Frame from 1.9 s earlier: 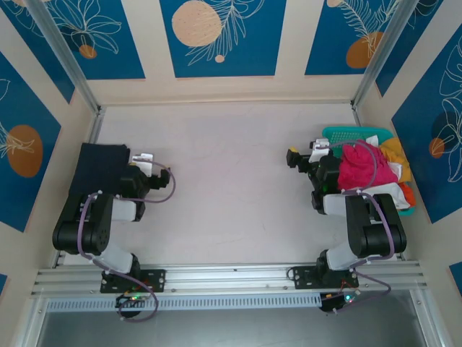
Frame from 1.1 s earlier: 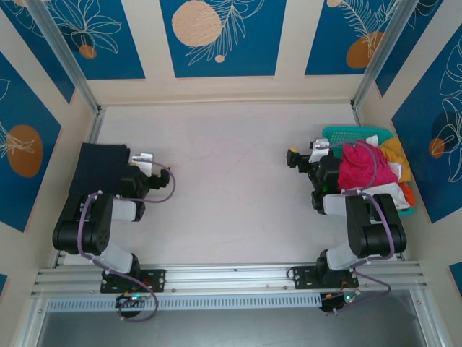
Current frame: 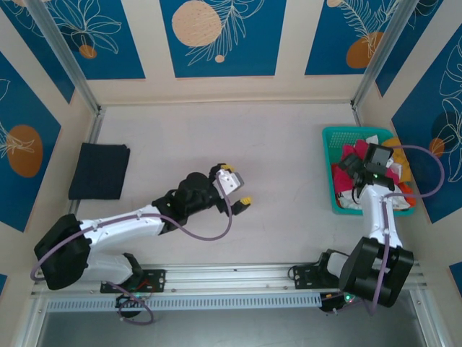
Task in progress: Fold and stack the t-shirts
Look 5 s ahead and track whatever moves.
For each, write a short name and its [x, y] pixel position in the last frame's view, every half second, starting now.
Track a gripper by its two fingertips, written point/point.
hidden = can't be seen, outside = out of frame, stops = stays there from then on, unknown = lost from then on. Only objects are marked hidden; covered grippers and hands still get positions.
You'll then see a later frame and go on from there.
pink t-shirt: [363, 166] [363, 166] [362, 166] [362, 167] [362, 160] [364, 144] [365, 133] [359, 130] [349, 127] [318, 131] [284, 140]
robot's left gripper: [234, 171]/[249, 195] [243, 171]/[257, 197] [244, 173]/[258, 198] [245, 172]/[259, 197] [245, 172]/[259, 197] [245, 172]/[259, 197] [278, 151]/[293, 174] [317, 138]/[329, 164] [330, 138]/[341, 159] [293, 163]/[294, 164] [252, 123]/[265, 131]
robot's right gripper: [349, 164]/[368, 182] [359, 166]/[360, 167] [369, 137]/[376, 142] [339, 156]/[360, 165] [358, 148]/[359, 149] [378, 115]/[379, 115] [381, 100]/[381, 100] [391, 83]/[392, 83] [391, 64]/[392, 64] [339, 85]/[340, 85] [303, 97]/[304, 97]

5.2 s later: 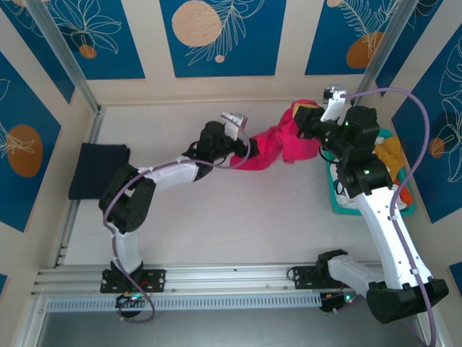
pink t-shirt: [278, 142] [256, 169] [228, 179] [217, 181] [218, 181] [221, 173] [227, 151] [233, 130] [234, 135] [231, 112] [230, 139]
robot's left gripper: [244, 129]/[263, 139] [191, 168]/[212, 176] [125, 177]/[154, 174] [160, 177]/[188, 179] [191, 175]/[208, 177] [203, 177]/[203, 177] [189, 157]/[189, 157] [156, 95]/[156, 95] [165, 113]/[165, 113] [157, 81]/[157, 81] [147, 182]/[168, 170]
robot's right gripper: [297, 106]/[297, 105] [257, 121]/[257, 121] [182, 151]/[192, 146] [229, 162]/[248, 162] [237, 198]/[254, 198] [227, 199]/[239, 199] [242, 175]/[242, 175] [285, 108]/[286, 108] [282, 113]/[283, 113] [288, 74]/[288, 74] [267, 165]/[285, 163]

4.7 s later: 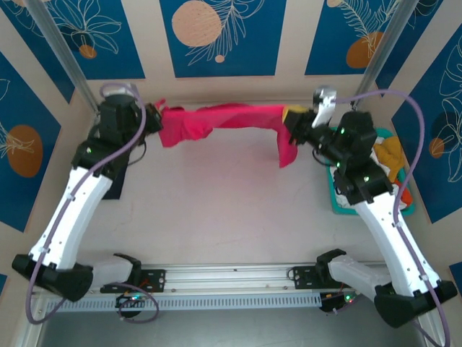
pink t-shirt: [229, 124] [230, 151] [231, 166] [231, 166] [229, 169] [224, 177] [224, 176] [224, 176] [223, 180] [219, 189] [219, 189]
robot's left gripper: [154, 111]/[154, 111] [141, 200]/[163, 185] [174, 174]/[189, 167] [187, 175]/[190, 174] [173, 164]/[173, 164] [160, 171]/[160, 171] [149, 156]/[172, 144] [124, 197]/[147, 181] [125, 199]/[148, 182] [141, 199]/[161, 186] [155, 204]/[166, 197]
robot's right gripper: [286, 107]/[287, 107] [269, 172]/[289, 173] [258, 176]/[276, 179] [260, 174]/[277, 178] [258, 173]/[276, 177] [240, 167]/[257, 169] [211, 177]/[226, 175] [196, 199]/[198, 198] [190, 219]/[191, 219] [202, 234]/[213, 221] [222, 199]/[236, 195]

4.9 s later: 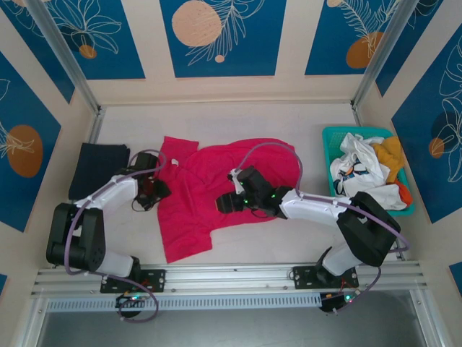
robot's left gripper: [154, 202]/[166, 195] [155, 207]/[167, 199] [156, 217]/[165, 210] [159, 218]/[160, 217] [156, 212]/[156, 212] [146, 209]/[146, 209] [143, 209]/[143, 209] [146, 205]/[146, 205] [139, 212]/[150, 201] [147, 218]/[154, 210] [148, 221]/[155, 213]
robot's right gripper: [219, 203]/[233, 198] [226, 197]/[240, 194] [227, 198]/[241, 195] [229, 195]/[243, 193] [278, 196]/[292, 202] [287, 185]/[295, 189] [283, 167]/[289, 170] [280, 150]/[293, 157] [301, 191]/[314, 201] [299, 201]/[312, 212] [299, 201]/[311, 211]

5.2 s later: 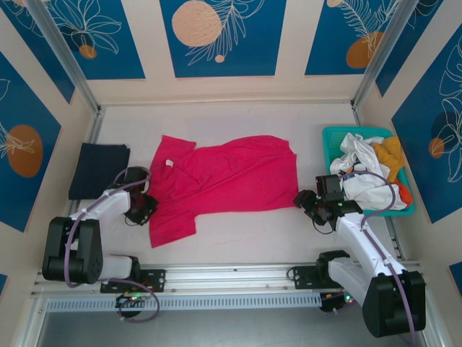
pink t-shirt: [215, 182] [215, 182] [215, 182] [215, 182] [216, 181] [218, 179] [219, 177] [219, 155] [210, 88] [214, 128] [218, 161]
robot's left gripper: [150, 217]/[153, 214] [151, 214]/[151, 214] [151, 214]/[151, 214] [151, 214]/[151, 214] [151, 214]/[151, 214] [141, 208]/[141, 208] [132, 186]/[132, 186] [146, 133]/[146, 133] [107, 41]/[107, 41] [138, 160]/[138, 160] [148, 205]/[148, 205]
robot's right gripper: [298, 201]/[311, 211] [299, 200]/[309, 209] [291, 201]/[302, 208] [288, 202]/[299, 209] [292, 202]/[293, 203] [298, 188]/[299, 189] [309, 168]/[309, 168] [292, 119]/[292, 119] [306, 35]/[306, 35] [300, 138]/[301, 139] [291, 193]/[292, 193]

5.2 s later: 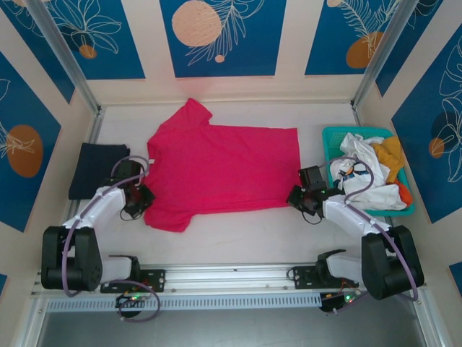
robot's left gripper: [147, 205]/[147, 205] [127, 209]/[149, 193] [138, 219]/[151, 207] [144, 225]/[151, 218] [149, 218]/[149, 218] stops
robot's right gripper: [294, 200]/[295, 200] [272, 196]/[291, 199] [231, 207]/[247, 203] [234, 203]/[250, 200] [252, 197]/[268, 198] [300, 204]/[311, 214] [294, 198]/[303, 206] [290, 191]/[300, 197] [294, 196]/[294, 197] [297, 202]/[306, 207] [294, 202]/[301, 206]

